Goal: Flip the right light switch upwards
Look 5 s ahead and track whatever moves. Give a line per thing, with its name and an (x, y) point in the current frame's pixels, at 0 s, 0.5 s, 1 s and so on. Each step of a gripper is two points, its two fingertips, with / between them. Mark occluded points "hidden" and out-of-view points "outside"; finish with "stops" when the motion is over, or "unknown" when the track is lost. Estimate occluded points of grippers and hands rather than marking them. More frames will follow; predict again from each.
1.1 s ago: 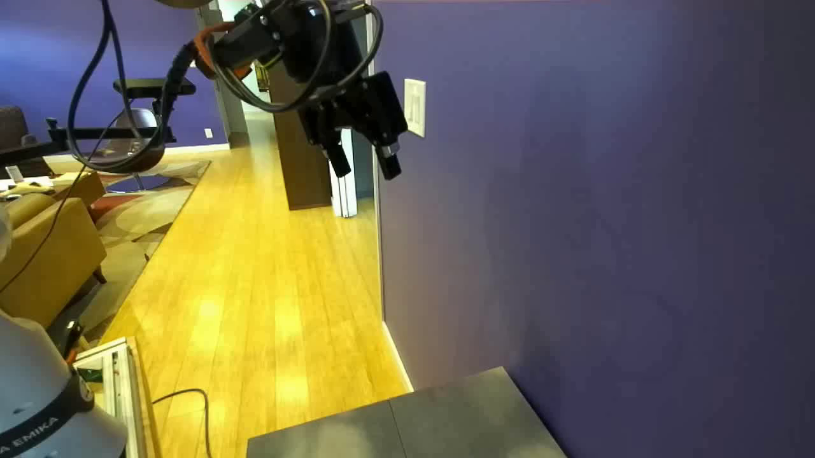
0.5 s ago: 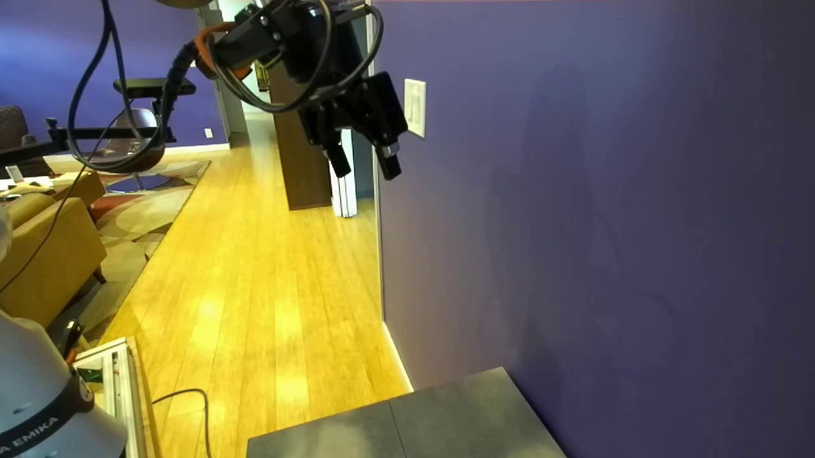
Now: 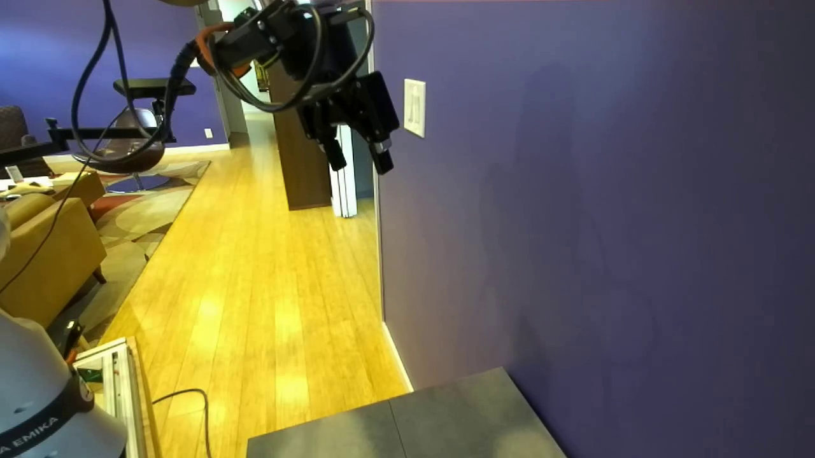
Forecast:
gripper: (386, 171)/(344, 169) (327, 126)/(300, 115) (317, 95)/(298, 72) (332, 99)/(322, 78) (358, 93)/(356, 85) (374, 87)/(374, 87) (388, 91)/(388, 91) (402, 93)/(402, 93) (415, 97)/(415, 97) (407, 105)/(407, 105) (385, 104)/(382, 99)

